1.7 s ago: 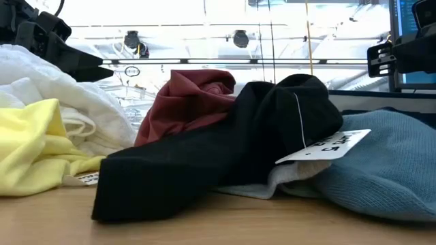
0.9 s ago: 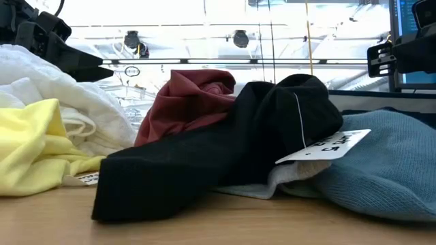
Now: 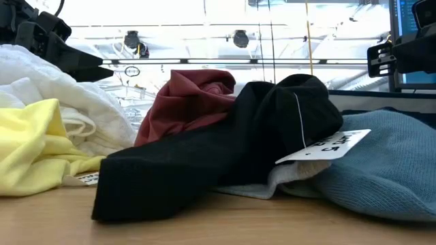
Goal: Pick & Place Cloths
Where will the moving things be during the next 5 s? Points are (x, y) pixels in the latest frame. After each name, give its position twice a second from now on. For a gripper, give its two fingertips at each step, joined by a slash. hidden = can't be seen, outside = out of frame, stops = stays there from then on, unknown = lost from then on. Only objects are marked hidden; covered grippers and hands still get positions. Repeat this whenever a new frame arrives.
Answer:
robot's left gripper: (114, 74)/(103, 63) (114, 74)/(103, 63) (114, 74)/(103, 63) (114, 74)/(103, 63) (114, 74)/(103, 63) (113, 61)/(100, 38) (106, 52)/(84, 21) (105, 40)/(85, 10) (118, 59)/(111, 36) (132, 49)/(131, 34) (132, 45)/(130, 31)
robot's right gripper: (397, 54)/(397, 54) (397, 54)/(397, 54) (397, 54)/(397, 54) (397, 54)/(397, 54) (397, 54)/(397, 54) (392, 23)/(392, 23) (391, 9)/(391, 9) (391, 9)/(391, 9) (391, 9)/(391, 9) (391, 5)/(391, 5) (386, 8)/(386, 8)

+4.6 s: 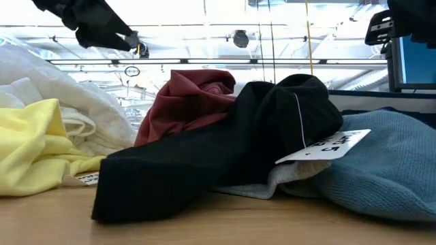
blue sock: (385, 165) (385, 165) (385, 165) (385, 165) (385, 165) (385, 159) (367, 117) (336, 51) (273, 30) (234, 32) (221, 34)
robot's left gripper: (133, 47)/(134, 32) (131, 44)/(127, 29) (127, 42)/(121, 22) (128, 41)/(121, 22) (127, 42)/(122, 21) (129, 39)/(123, 18) (145, 12)/outside outside outside outside outside
robot's right gripper: (390, 1)/(390, 1) (390, 6)/(390, 6) (362, 30)/(354, 32) (420, 82)/(369, 87) (394, 132)/(345, 126) (368, 143)/(355, 141) outside outside outside outside outside

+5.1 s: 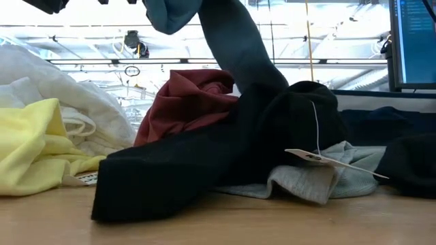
blue sock: (219, 34) (215, 35) (189, 27) (157, 35) (132, 57) (124, 90) (118, 112) (117, 128) hidden hidden hidden
robot's left gripper: outside outside outside outside (138, 33)/(138, 33) (133, 69)/(134, 69) (126, 91)/(127, 91) (125, 100)/(127, 100) (126, 102)/(135, 102) (145, 79)/(153, 75) (144, 43)/(147, 33)
robot's right gripper: outside outside outside (324, 40)/(293, 42) (333, 55)/(303, 55) (333, 54)/(303, 55) (333, 54)/(303, 55) (333, 54)/(303, 55) (393, 38)/(335, 54) outside/(391, 40) outside/(403, 111)

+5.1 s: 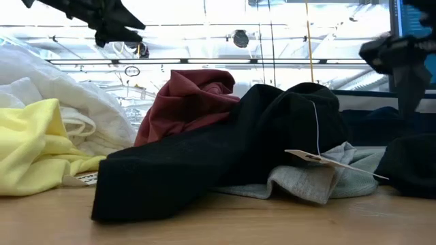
black sock: (416, 167) (416, 167) (422, 167) (424, 167) (422, 166) (421, 165) (419, 164) (408, 150) (357, 84) (307, 17) (304, 5)
robot's left gripper: (143, 38)/(146, 27) (145, 21)/(144, 7) (145, 20)/(144, 6) (145, 20)/(144, 6) (145, 20)/(144, 6) (145, 21)/(143, 7) (144, 23)/(143, 9) (144, 21)/(143, 7) (143, 14)/outside (165, 15)/outside (202, 1)/outside
robot's right gripper: outside/(407, 122) outside/(406, 149) outside/(422, 170) outside/(435, 174) outside outside outside outside outside outside outside

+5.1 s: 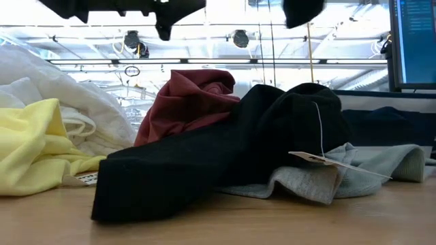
black sock: (304, 3) (262, 7) (232, 12) (223, 19) (217, 24) (218, 33) (198, 30) (179, 26) (165, 25) (160, 26) (151, 44)
robot's left gripper: (208, 0)/outside outside outside outside outside outside outside outside outside outside (158, 8)/(158, 8)
robot's right gripper: outside outside outside outside outside outside outside outside (305, 31)/(292, 32) (374, 50)/(351, 52) (434, 45)/(398, 51)

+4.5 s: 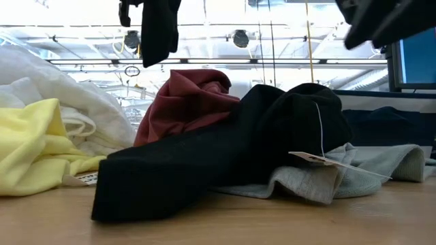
black sock: (160, 26) (151, 44) (141, 61) (128, 74) (118, 88) (117, 105) (117, 117) (116, 123) (116, 128) hidden hidden
robot's left gripper: outside (158, 8)/(158, 8) (146, 33)/(146, 33) (135, 49)/(135, 49) (123, 70)/(123, 70) (127, 97)/(127, 97) (118, 112)/(118, 112) (117, 115)/(119, 115) (115, 116)/(123, 115) (111, 116)/(128, 115) (125, 95)/(142, 87)
robot's right gripper: (374, 50)/(351, 52) (434, 45)/(398, 51) outside/(430, 60) stops

